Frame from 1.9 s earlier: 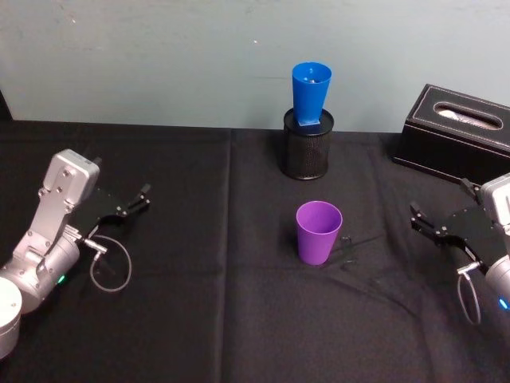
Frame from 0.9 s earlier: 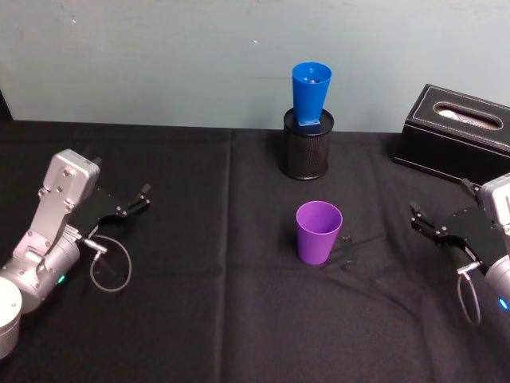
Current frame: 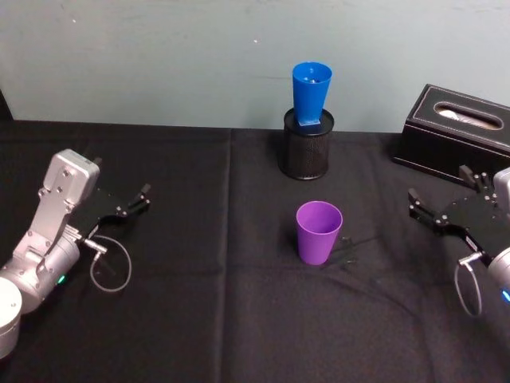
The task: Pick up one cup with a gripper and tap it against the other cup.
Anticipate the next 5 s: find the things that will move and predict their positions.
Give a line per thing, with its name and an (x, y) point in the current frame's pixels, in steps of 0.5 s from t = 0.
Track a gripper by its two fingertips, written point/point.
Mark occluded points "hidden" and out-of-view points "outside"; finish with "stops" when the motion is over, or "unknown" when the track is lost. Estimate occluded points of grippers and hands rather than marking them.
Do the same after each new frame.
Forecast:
purple plastic cup: (318, 231) (318, 231) (318, 231) (317, 231) (316, 230) (316, 229) (316, 229) (316, 228) (317, 227) (316, 213) (320, 172)
robot's right gripper: (412, 194)/(461, 171) (375, 248)/(413, 220) (340, 263)/(372, 230) (313, 253)/(343, 221) (297, 241)/(326, 210) (295, 232)/(325, 202) (294, 231)/(324, 202) (295, 229)/(322, 203) (297, 227)/(320, 205) (295, 212)/(318, 189) (299, 171)/(322, 147)

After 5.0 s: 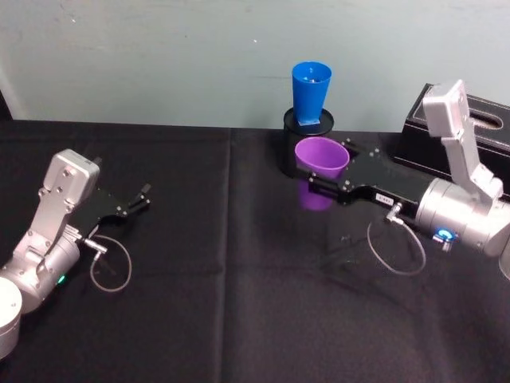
purple plastic cup: (320, 172) (321, 163) (321, 155) (321, 150) stops
robot's right gripper: (299, 171)/(322, 147) (300, 153)/(324, 128) (299, 148)/(323, 123) stops

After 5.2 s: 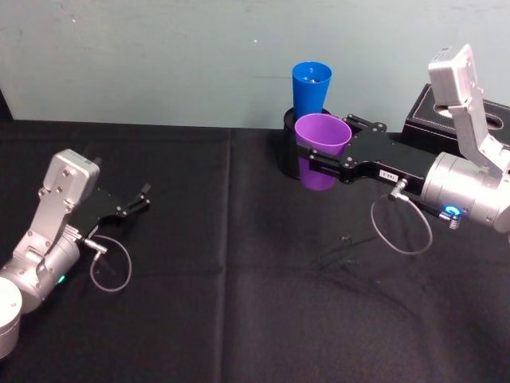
purple plastic cup: (321, 150) (321, 150) (336, 145) (347, 115) (326, 100) (319, 93) (313, 86) (312, 85) (313, 81) (315, 78) (316, 75)
robot's right gripper: (299, 149)/(323, 123) (299, 149)/(323, 123) (312, 144)/(336, 119) (327, 110)/(352, 89) (305, 95)/(330, 77) (296, 85)/(321, 66) (292, 80)/(317, 62) (293, 79)/(318, 62) (293, 75)/(319, 58) (294, 74)/(319, 57) (297, 69)/(322, 52)

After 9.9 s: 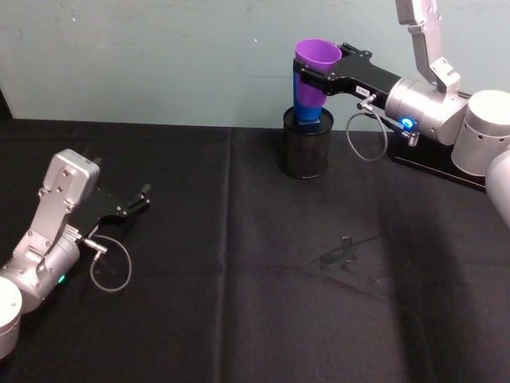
purple plastic cup: (316, 71) (312, 67) (308, 92) (321, 146) (329, 194) (332, 220) (329, 229) (328, 235) stops
robot's right gripper: (296, 65)/(322, 49) (293, 61)/(318, 44) (288, 87)/(311, 67) (303, 142)/(324, 119) (310, 200)/(331, 173) (312, 224)/(334, 198) (309, 232)/(330, 208) (308, 235)/(329, 211) (308, 235)/(329, 210) (305, 239)/(334, 207) (305, 237)/(334, 204)

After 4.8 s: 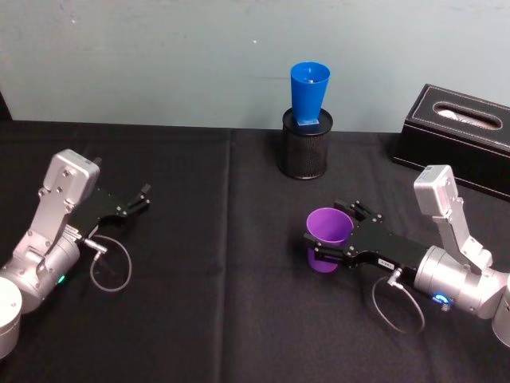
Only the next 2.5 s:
robot's right gripper: (305, 239)/(334, 207) (323, 192)/(358, 161) (365, 176)/(409, 155) (366, 191)/(409, 171) stops

